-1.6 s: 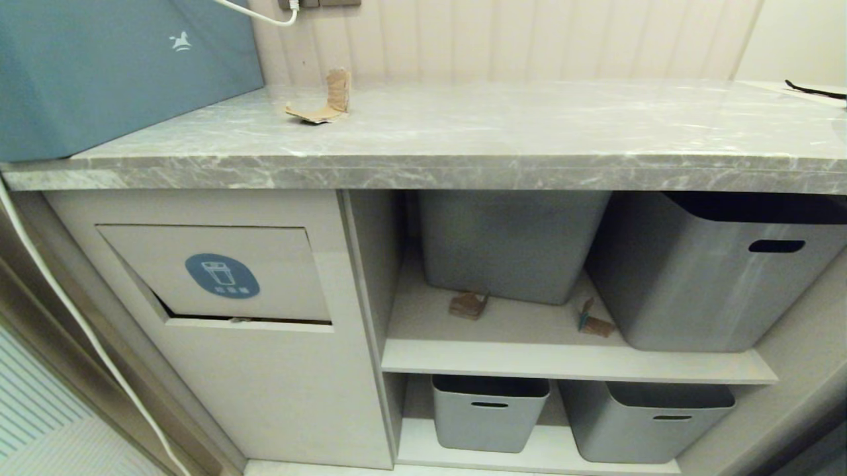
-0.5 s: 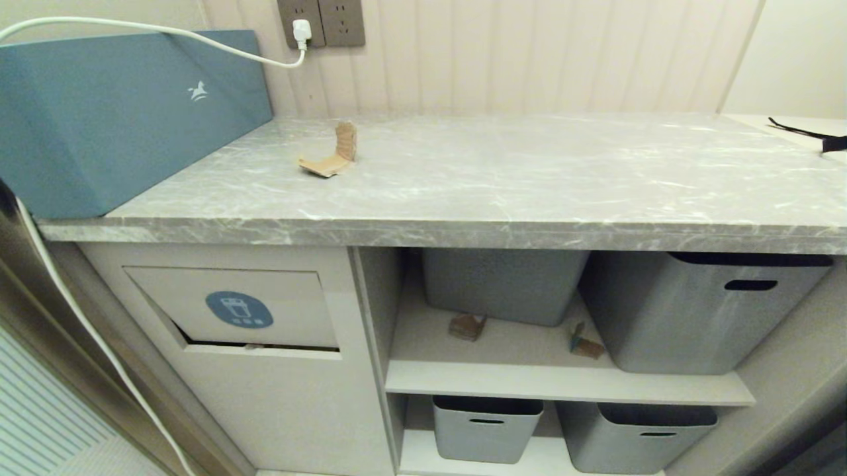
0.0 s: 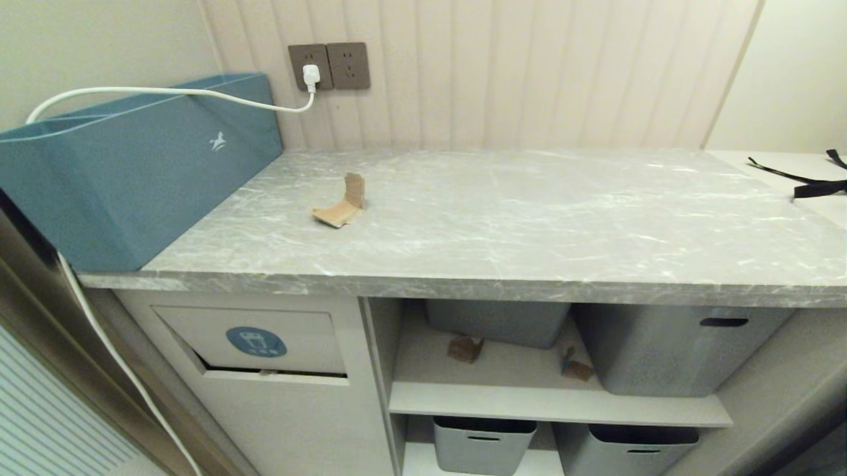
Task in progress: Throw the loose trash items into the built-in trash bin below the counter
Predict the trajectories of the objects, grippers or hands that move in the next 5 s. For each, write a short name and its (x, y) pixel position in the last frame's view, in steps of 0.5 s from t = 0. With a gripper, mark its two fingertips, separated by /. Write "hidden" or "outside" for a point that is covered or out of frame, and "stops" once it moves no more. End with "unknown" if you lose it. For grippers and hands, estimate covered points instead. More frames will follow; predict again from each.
bent cardboard scrap with blue tape: (341, 204) (348, 240) (354, 271) (356, 284) (356, 284) (356, 284) (356, 284) (356, 284) (356, 284) hidden hidden
torn cardboard scrap with blue tape: (576, 365) (569, 383) (563, 399) (560, 406) stops
trash bin flap with blue label: (253, 341) (265, 365) (276, 385) (282, 394) stops
robot's left gripper: outside outside outside outside outside (215, 223)/(252, 213) (287, 252)/(331, 246) (345, 241)/(390, 241) (349, 247)/(395, 248) (345, 256)/(391, 258) (360, 263)/(380, 264)

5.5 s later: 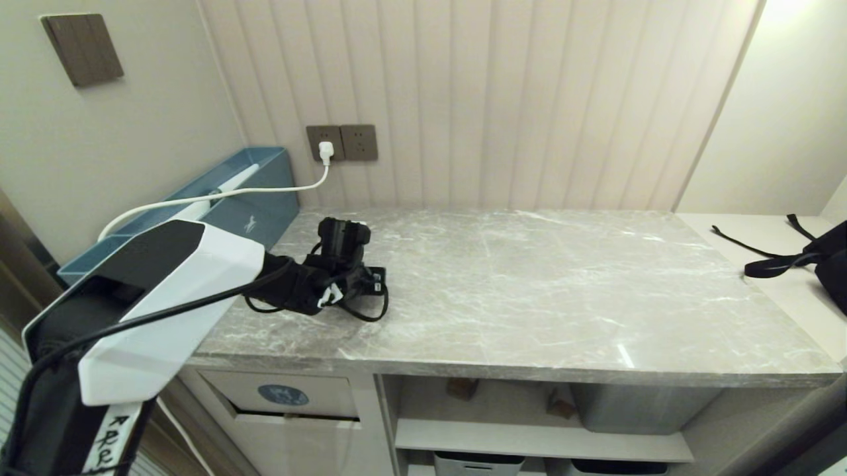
bent cardboard scrap with blue tape: hidden hidden (259, 299) (182, 380) (191, 427) (176, 435) (142, 431) (145, 391) (143, 370) (140, 342) (162, 324)
torn cardboard scrap with blue tape: (560, 406) (560, 406) (560, 406) (560, 405) (561, 400) (567, 386) (574, 368) (583, 348) (592, 327) (594, 320) (594, 320)
trash bin flap with blue label: (282, 394) (282, 394) (282, 394) (281, 393) (278, 387) (267, 368) (252, 343) (237, 314) (222, 283) (216, 273) (216, 272)
robot's left gripper: (371, 272)/(373, 272) (379, 239)/(381, 239) (293, 273)/(296, 273) (222, 362)/(225, 362) (244, 405)/(247, 405) (221, 411)/(224, 411) (174, 439)/(177, 438) (176, 379)/(178, 378) (171, 360)/(174, 360) (169, 330)/(171, 330) (172, 300)/(174, 300)

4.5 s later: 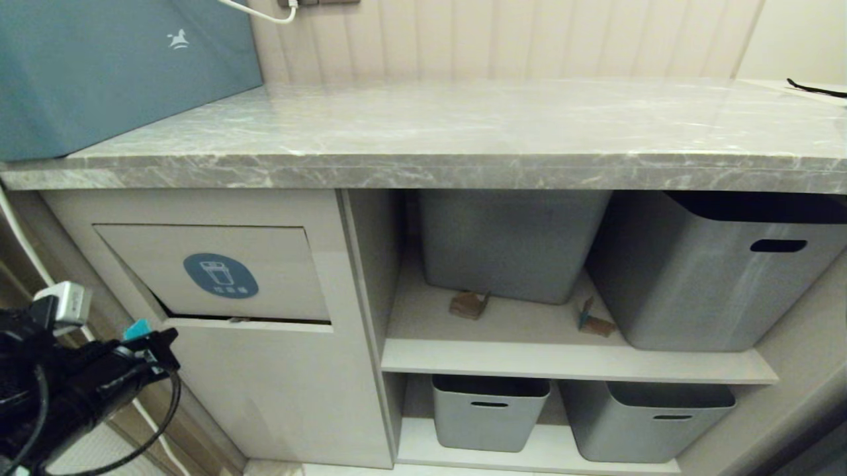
bent cardboard scrap with blue tape: (140, 340) (164, 322) (187, 305) (204, 279) (209, 276) (212, 271) (223, 278) (236, 286) hidden hidden hidden
trash bin flap with blue label: (216, 272) (216, 272) (216, 272) (218, 259) (220, 253) (221, 249) (221, 249) (222, 247) (221, 250) (219, 259) (217, 269)
robot's left gripper: (169, 328)/(171, 327) (174, 298)/(176, 298) (207, 296)/(210, 296) (219, 270)/(221, 269) (228, 267)/(230, 266) (231, 259)/(233, 259) (232, 262)/(234, 262) (223, 257)/(246, 256) (214, 266)/(253, 265) (199, 284)/(247, 280) (164, 313)/(222, 307)

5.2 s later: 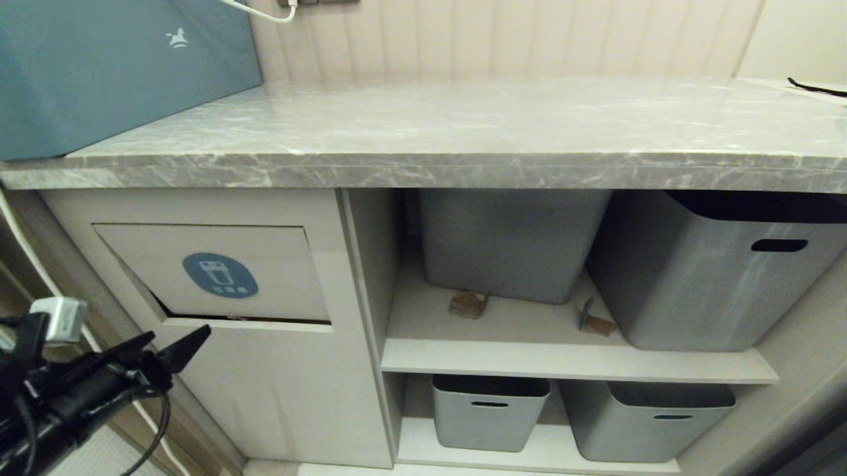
robot's left gripper: (147, 329)/(206, 324) (118, 271)/(128, 271) (96, 250)/(98, 249) (58, 435)/(61, 435) outside outside outside outside outside outside outside

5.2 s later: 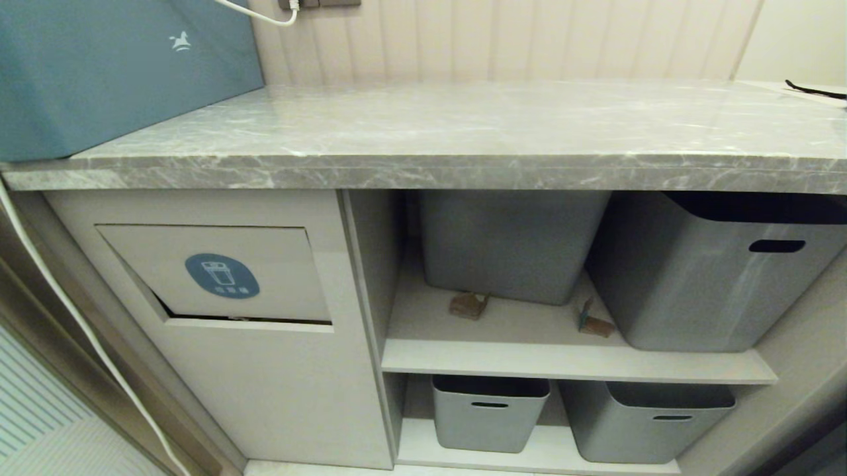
robot's right gripper: outside outside outside (830, 451)/(833, 450) (730, 422)/(749, 414) (637, 388)/(674, 377) (583, 363)/(627, 355) (564, 338)/(613, 333) (556, 324)/(605, 318) (553, 313)/(603, 307) (554, 301)/(588, 298)

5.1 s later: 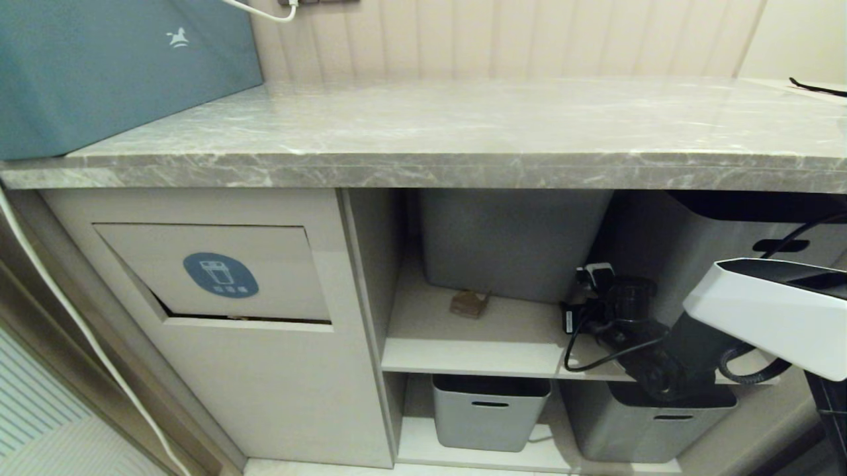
torn cardboard scrap with blue tape: hidden hidden hidden hidden (507, 366) (443, 357) (446, 349) (465, 324) (471, 314) (465, 324) (459, 338)
robot's left gripper: outside outside outside outside outside outside outside outside (235, 302)/(235, 303) (333, 325)/(357, 368) (375, 272)/(411, 344)
robot's right gripper: (557, 302)/(583, 299) (573, 312)/(575, 312) (572, 321)/(574, 321) (553, 362)/(555, 362) (507, 346)/(508, 347) (433, 349)/(435, 349) (435, 353)/(437, 353) (462, 320)/(464, 320) (477, 304)/(478, 304) (475, 307)/(476, 308) (461, 326)/(462, 326)

